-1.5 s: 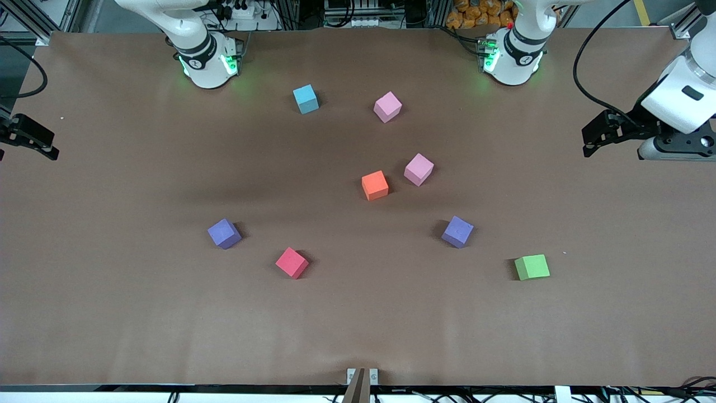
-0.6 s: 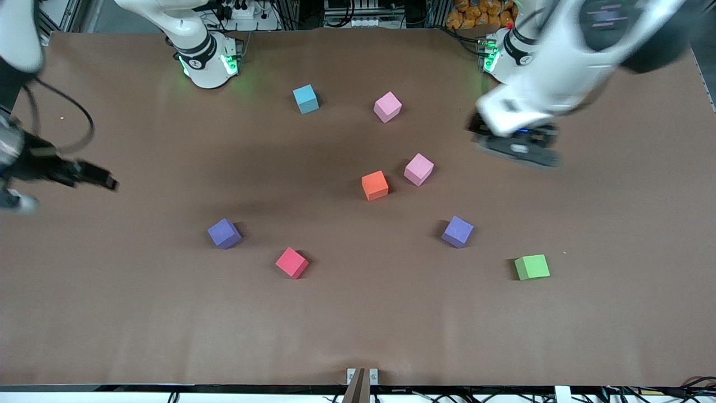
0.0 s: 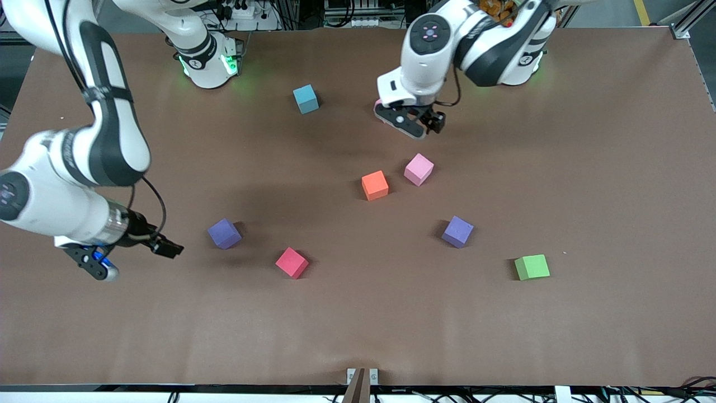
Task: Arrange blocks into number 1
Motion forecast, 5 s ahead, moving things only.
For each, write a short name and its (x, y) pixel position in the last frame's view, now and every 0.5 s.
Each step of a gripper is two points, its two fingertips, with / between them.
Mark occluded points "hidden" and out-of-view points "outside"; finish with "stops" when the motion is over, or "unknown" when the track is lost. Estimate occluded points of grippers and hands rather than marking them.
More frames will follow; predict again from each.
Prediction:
pink block: (387, 106) (387, 106) (387, 106) (387, 106) (387, 106) (387, 106) (387, 106) (383, 107) (368, 105) stops
purple block: (224, 234) (224, 234) (224, 234) (224, 234) (224, 234) (224, 234) (224, 234) (221, 239) (211, 242) (209, 241) (210, 231)
robot's left gripper: (399, 115)/(427, 131) (385, 98)/(408, 115) (381, 92)/(401, 110) (377, 87)/(396, 106) (376, 87)/(395, 106) (379, 95)/(398, 113) (378, 94)/(396, 112) (379, 100)/(390, 111) (360, 96)/(375, 101) (350, 99)/(366, 100) (356, 109)/(371, 109)
robot's right gripper: (154, 230)/(179, 249) (179, 232)/(196, 258) (195, 230)/(215, 251) (200, 223)/(221, 242) (207, 223)/(228, 242) (211, 223)/(231, 241) (219, 227)/(232, 239) (211, 238)/(229, 244) (202, 242)/(224, 242) (197, 244)/(219, 241) (202, 235)/(224, 234)

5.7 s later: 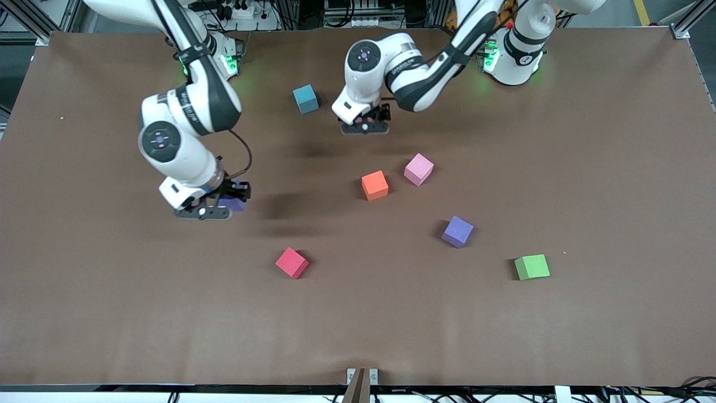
purple block: (233, 198) (272, 182) (310, 159) (337, 141) (348, 136) (358, 131) (362, 128) (362, 129) hidden (362, 129) (363, 125)
orange block: (375, 185) (375, 185) (375, 185) (376, 185) (378, 186) (381, 187) (387, 190) (384, 185) (366, 165) (362, 147) (361, 141)
robot's left gripper: (349, 123)/(377, 122) (365, 165)/(395, 163) (365, 184)/(395, 181) (361, 187)/(389, 183) (362, 187)/(390, 184) (366, 192)/(385, 190) (372, 194)/(392, 192) (372, 193)/(392, 190) (353, 167)/(372, 166) (349, 145)/(367, 145) (351, 141)/(369, 143)
robot's right gripper: (222, 199)/(243, 199) (264, 179)/(285, 180) (302, 160)/(321, 161) (331, 140)/(348, 141) (340, 137)/(357, 139) (351, 132)/(368, 134) (353, 127)/(372, 128) (346, 130)/(373, 133) (302, 147)/(331, 153) (237, 174)/(267, 180) (210, 211)/(237, 223)

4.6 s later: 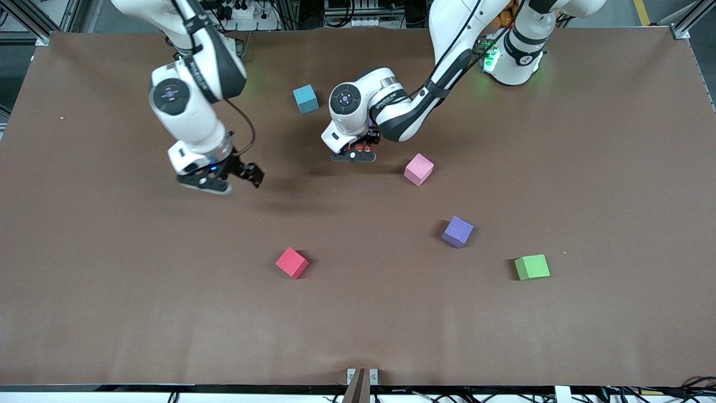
red block: (292, 263) (292, 263) (292, 263) (296, 261) (299, 260) (303, 248) (316, 209) (336, 176) (347, 164) (358, 159) (362, 154)
pink block: (418, 169) (418, 169) (418, 169) (418, 169) (418, 169) (418, 169) (418, 169) (418, 170) (421, 175) (427, 186) (429, 187)
robot's left gripper: (349, 143)/(367, 144) (351, 142)/(369, 143) (345, 144)/(373, 145) (369, 169)/(400, 173) (398, 173)/(425, 186) (401, 164)/(426, 177) (404, 165)/(428, 179) (406, 163)/(429, 177) (414, 171)/(429, 180) (420, 179)/(436, 187) (421, 180)/(437, 188)
robot's right gripper: (228, 179)/(257, 185) (213, 223)/(238, 238) (228, 263)/(250, 283) (269, 258)/(291, 275) (284, 255)/(304, 270) (299, 241)/(316, 248) (302, 207)/(321, 209) (332, 166)/(350, 167) (337, 161)/(354, 162) (349, 157)/(366, 157) (350, 153)/(373, 153)

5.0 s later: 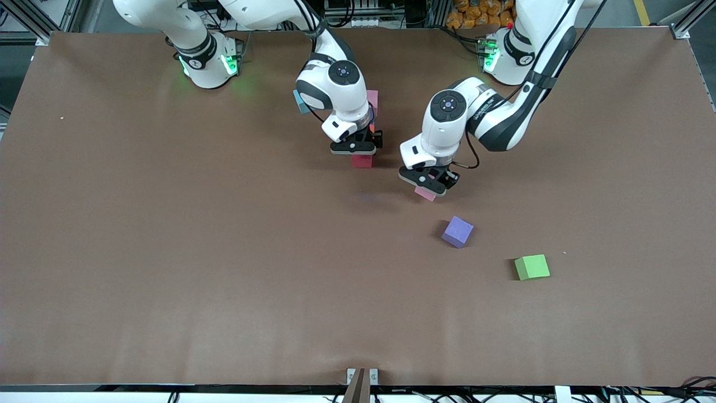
pink block: (430, 187) (406, 177) (377, 167) (377, 177) (370, 181) (366, 176) (361, 171) stops
robot's left gripper: (421, 180)/(437, 188) (398, 170)/(414, 176) (367, 161)/(384, 166) (359, 173)/(376, 176) (355, 177)/(372, 178) (351, 171)/(368, 173) (352, 171)/(368, 172) (347, 171)/(375, 173) (375, 184)/(409, 184) (445, 185)/(486, 182) (522, 177)/(567, 174)
robot's right gripper: (351, 153)/(373, 153) (336, 162)/(364, 163) (283, 169)/(313, 169) (229, 192)/(260, 191) (176, 201)/(212, 198) (109, 189)/(153, 189) (54, 177)/(99, 181) (24, 169)/(69, 171) (23, 164)/(69, 165) (24, 154)/(72, 155) (25, 153)/(73, 154)

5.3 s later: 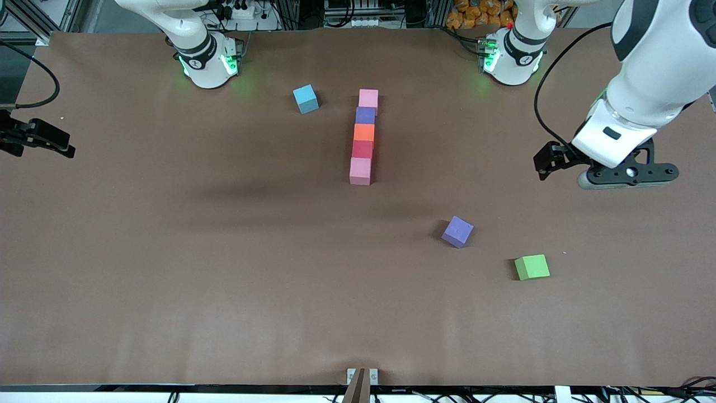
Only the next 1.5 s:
robot's left gripper: (542, 178)/(588, 175) (555, 174)/(602, 173) (582, 170)/(629, 169) (592, 168)/(639, 167)

